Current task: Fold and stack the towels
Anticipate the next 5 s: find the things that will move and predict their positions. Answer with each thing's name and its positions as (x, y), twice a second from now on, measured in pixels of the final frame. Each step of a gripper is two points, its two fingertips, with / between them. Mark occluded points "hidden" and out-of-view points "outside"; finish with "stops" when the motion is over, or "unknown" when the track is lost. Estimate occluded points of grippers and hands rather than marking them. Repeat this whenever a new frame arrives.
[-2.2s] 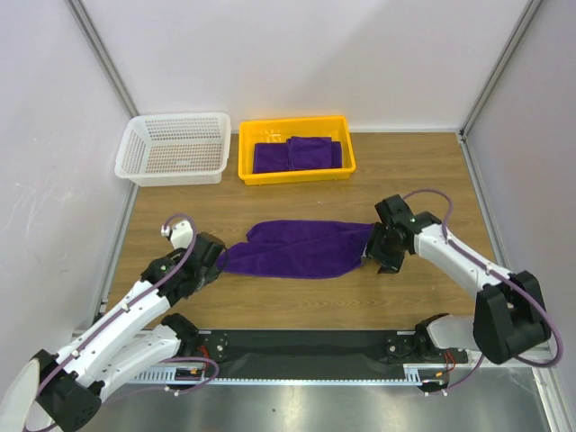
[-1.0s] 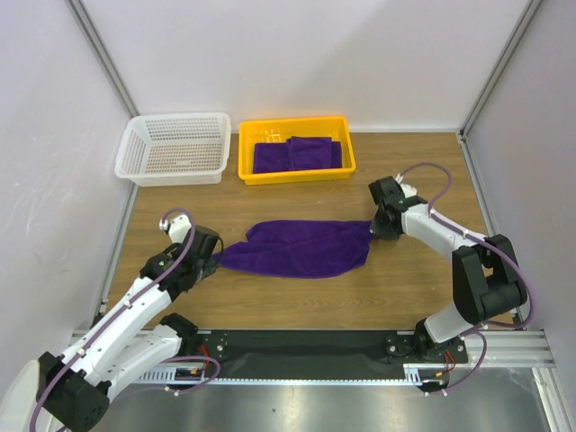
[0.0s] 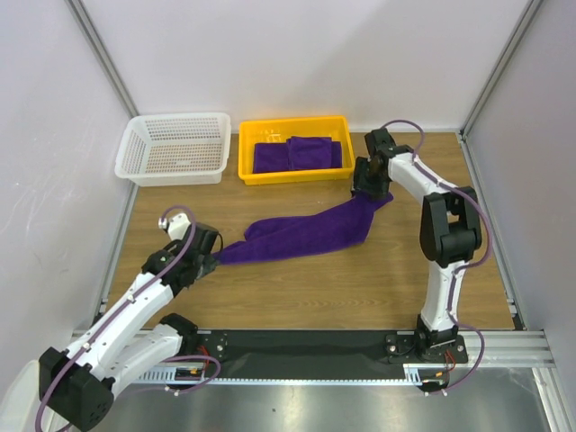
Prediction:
purple towel: (313, 231) (311, 230) (311, 230) (309, 229) (299, 227) (289, 220) (286, 196) (292, 173) (306, 226) (313, 253) (314, 257)
robot's left gripper: (207, 262)/(207, 262) (211, 257)/(211, 257) (209, 254)/(209, 254) (205, 253)/(205, 253) (202, 248)/(202, 248) (196, 220)/(196, 220) (186, 176)/(186, 176) (184, 151)/(184, 151) (207, 227)/(207, 227) (209, 267)/(221, 263) (201, 252)/(229, 241)
robot's right gripper: (354, 195)/(370, 199) (356, 231)/(372, 241) (351, 230)/(363, 245) (352, 228)/(360, 241) (362, 216)/(362, 216) (382, 203)/(382, 203) (392, 163)/(393, 163) (391, 138)/(391, 138) (394, 238)/(394, 238) (391, 271)/(400, 277) (381, 248)/(401, 260)

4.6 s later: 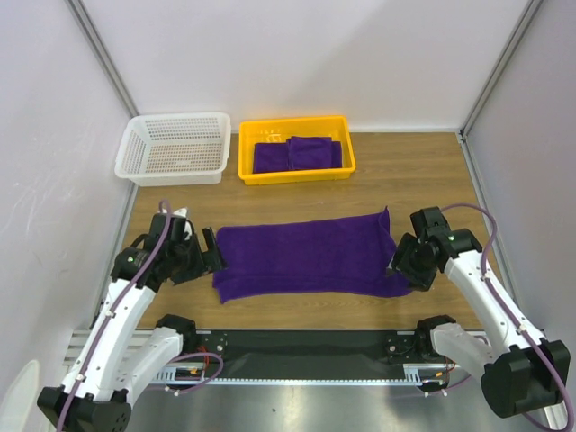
robot's left gripper: (198, 274)/(225, 265) (206, 249)/(232, 237) (220, 238)/(236, 228) (225, 238)/(239, 230) (226, 243)/(239, 235) (222, 241)/(236, 234) (209, 256)/(224, 244) (215, 298)/(230, 284) (223, 300)/(223, 300) (207, 313)/(222, 301) (225, 257)/(235, 252)
robot's right gripper: (388, 274)/(406, 286) (381, 239)/(399, 250) (394, 248)/(399, 252) (399, 275)/(399, 275) (409, 281)/(409, 281) (412, 271)/(413, 272) (389, 223)/(392, 227) (366, 216)/(369, 219) (364, 217)/(368, 219) (363, 220)/(367, 223) (374, 238)/(376, 239)

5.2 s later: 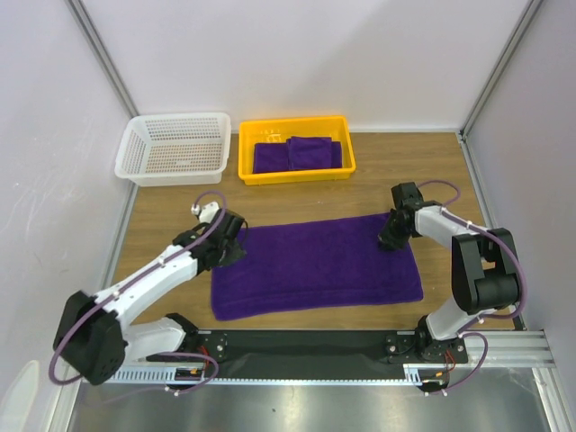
purple towel: (316, 265) (316, 261) (322, 237) (327, 239) (326, 247) stops
robot's left gripper: (234, 256)/(239, 253) (238, 264)/(241, 263) (251, 242)/(253, 241) (257, 267)/(260, 267) (252, 281)/(259, 281) (270, 218)/(294, 220) (286, 202)/(308, 210) (287, 205)/(308, 214) (284, 205)/(304, 214) (290, 208)/(309, 216) (297, 210)/(313, 217)
robot's right gripper: (380, 247)/(380, 247) (379, 235)/(379, 235) (377, 209)/(377, 209) (375, 196)/(375, 196) (377, 208)/(377, 209) (376, 239)/(388, 250) (361, 266)/(374, 282) (362, 267)/(372, 281) (357, 266)/(364, 274) (362, 271)/(363, 272) (364, 273)/(365, 274)

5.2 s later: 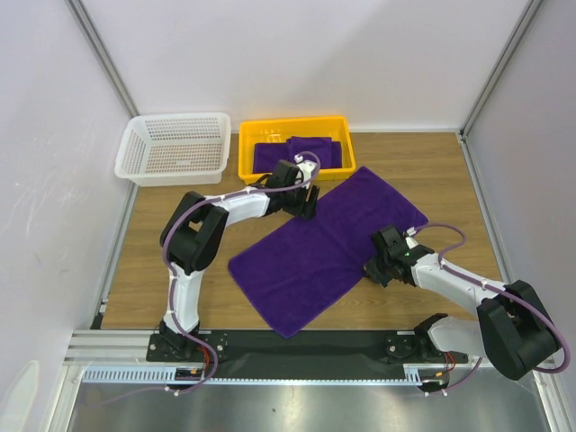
purple towel: (327, 250) (327, 250) (328, 251) (328, 246) (333, 220) (341, 191) (331, 200) (327, 169) (321, 233) (317, 264) (316, 268)
robot's left gripper: (299, 208)/(315, 214) (306, 210)/(314, 213) (310, 211)/(310, 211) (312, 197)/(312, 197) (304, 153)/(304, 153) (292, 133)/(292, 133) (285, 144)/(285, 144) (278, 125)/(278, 125) (268, 218)/(268, 218) (246, 266)/(270, 273) (243, 238)/(271, 237)
robot's right gripper: (364, 273)/(365, 274) (365, 274)/(365, 274) (366, 275)/(366, 275) (374, 262)/(374, 262) (390, 218)/(390, 218) (396, 192)/(396, 192) (390, 186)/(390, 186) (381, 153)/(381, 153) (376, 233)/(376, 233) (361, 276)/(384, 282) (362, 237)/(380, 245)

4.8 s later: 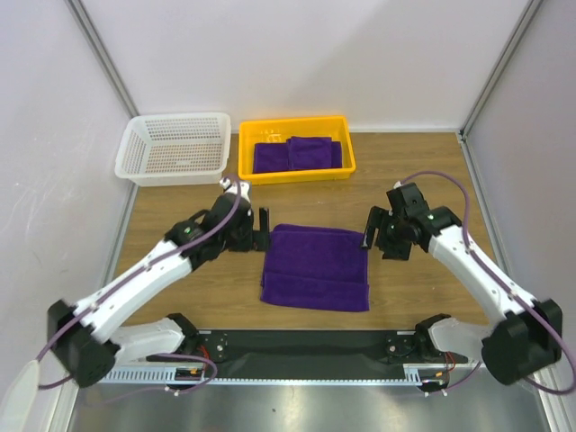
robot's left gripper: (239, 240)/(269, 240) (253, 230)/(277, 229) (263, 228)/(278, 227) (264, 234)/(278, 234) (269, 233)/(276, 233) (274, 232)/(274, 232) (275, 232)/(275, 232) (276, 232)/(276, 232) (275, 231)/(275, 231) (275, 221)/(275, 221) (272, 227)/(275, 227)
robot's right gripper: (360, 248)/(383, 256) (358, 234)/(370, 239) (356, 230)/(367, 234) (356, 230)/(365, 234) (357, 232)/(364, 234) (356, 232)/(363, 234) (358, 236)/(361, 237) (356, 233)/(363, 236) (359, 236)/(359, 236) (363, 226)/(363, 226) (363, 238)/(363, 238)

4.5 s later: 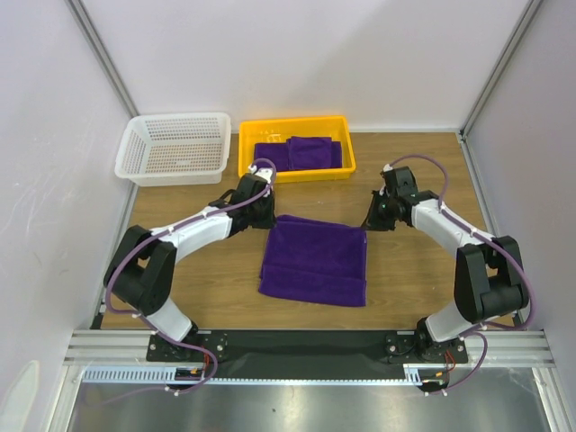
purple towel: (315, 261) (315, 261) (315, 262) (314, 257) (315, 255) (316, 253) (317, 252) (318, 251) (318, 251) (317, 251) (317, 245)
robot's left gripper: (275, 222)/(275, 222) (271, 227)/(276, 227) (272, 226)/(272, 226) (274, 213)/(274, 213) (277, 214)/(277, 214) (280, 210)/(280, 210) (277, 208)/(285, 209) (284, 206)/(297, 208) (292, 204)/(295, 205) stops
robot's right gripper: (363, 227)/(363, 227) (363, 238)/(363, 238) (363, 237)/(363, 237) (366, 227)/(366, 227) (369, 229)/(369, 229) (370, 233)/(370, 233) (373, 230)/(373, 230) (370, 229)/(377, 232) (368, 231)/(376, 233) (369, 232)/(372, 233) (369, 227)/(369, 227)

